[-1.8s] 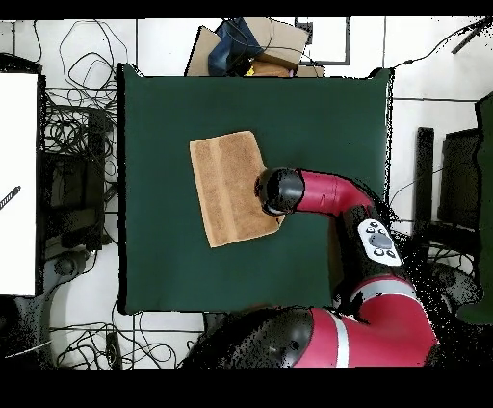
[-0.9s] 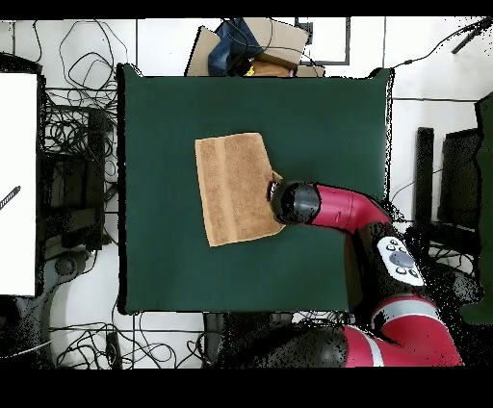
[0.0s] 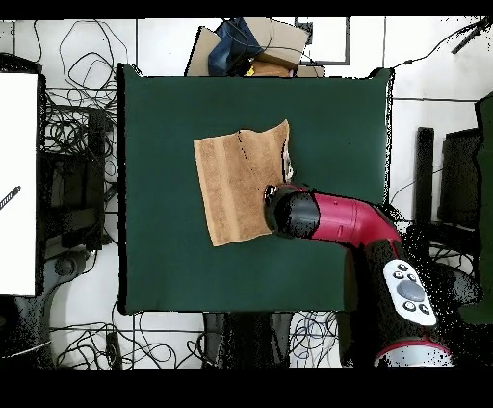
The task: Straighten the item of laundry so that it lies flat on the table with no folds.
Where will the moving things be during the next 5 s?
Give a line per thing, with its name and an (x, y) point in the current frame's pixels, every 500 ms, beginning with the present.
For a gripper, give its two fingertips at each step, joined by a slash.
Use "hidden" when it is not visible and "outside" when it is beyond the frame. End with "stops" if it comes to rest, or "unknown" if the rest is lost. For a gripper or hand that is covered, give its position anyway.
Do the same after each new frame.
tan towel: (243, 187) (246, 188) (248, 190) (250, 190) (253, 191) (253, 191) (253, 191) (253, 191) (254, 191) stops
robot gripper: (283, 200)/(282, 205) (283, 205)/(282, 209) (284, 209)/(283, 214) (288, 211)/(288, 215) (292, 213)/(291, 217) (293, 213)/(292, 218) (292, 214)/(291, 218) (289, 214)/(289, 219) (290, 215)/(290, 220) (295, 217)/(294, 222) (297, 219)/(296, 224)

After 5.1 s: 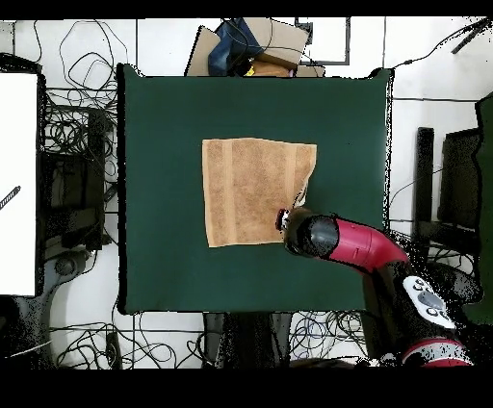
robot gripper: (297, 219)/(296, 224) (301, 219)/(301, 224) (308, 218)/(307, 223) (310, 216)/(309, 220) (310, 214)/(308, 222) (310, 210)/(307, 227) (312, 207)/(309, 225) (313, 204)/(310, 222) (313, 203)/(310, 220) (312, 202)/(309, 220) (299, 200)/(296, 218)

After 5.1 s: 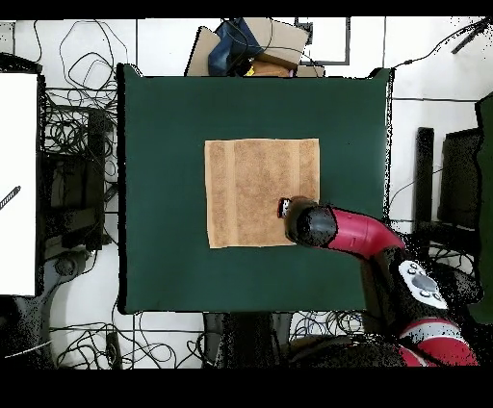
robot gripper: (297, 200)/(294, 218) (297, 203)/(294, 220) (307, 204)/(304, 221) (313, 204)/(310, 221) (315, 202)/(311, 219) (313, 199)/(310, 217) (312, 200)/(310, 217) (312, 201)/(309, 218) (309, 205)/(306, 222) stops

